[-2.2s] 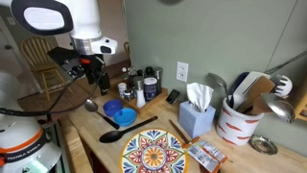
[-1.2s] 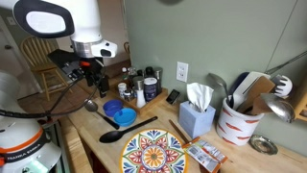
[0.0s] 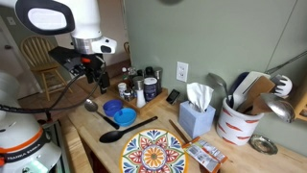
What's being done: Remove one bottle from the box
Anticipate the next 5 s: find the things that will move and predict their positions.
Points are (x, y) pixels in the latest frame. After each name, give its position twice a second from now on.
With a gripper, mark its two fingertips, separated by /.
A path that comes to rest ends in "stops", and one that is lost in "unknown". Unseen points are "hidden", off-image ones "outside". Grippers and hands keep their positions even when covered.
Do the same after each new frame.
small dark bottle with white label: (130, 88) (130, 88) (130, 88) (130, 88) (130, 88) (130, 88) (130, 88) (130, 88) (130, 88) (131, 87) (129, 79)
gripper: (104, 94)/(92, 84) (100, 81)/(88, 74) (106, 70)/(95, 65) (118, 67)/(110, 62) (128, 70)/(121, 64) (131, 76)/(124, 71) (132, 78)/(126, 74) (134, 80)/(127, 75) (134, 81)/(130, 78) (134, 81)/(132, 80) (132, 75)/(130, 73)

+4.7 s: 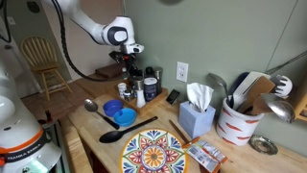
small dark bottle with white label: (131, 86) (128, 73) (134, 56) (148, 54) (155, 58) (158, 65) (167, 82) (169, 91) (170, 100) (170, 104) (170, 105)
gripper: (134, 80)/(132, 79) (129, 67)/(127, 66) (135, 47)/(133, 46) (151, 45)/(149, 42) (157, 50)/(155, 47) (159, 56)/(158, 54) (169, 75)/(167, 72) (171, 89)/(170, 86) (173, 95)/(172, 92) (172, 98)/(171, 94) (174, 88)/(171, 80)

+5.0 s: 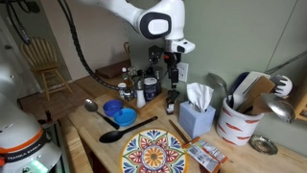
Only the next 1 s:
gripper: (174, 88)/(171, 80) (167, 82)/(164, 71) (150, 83)/(148, 68)

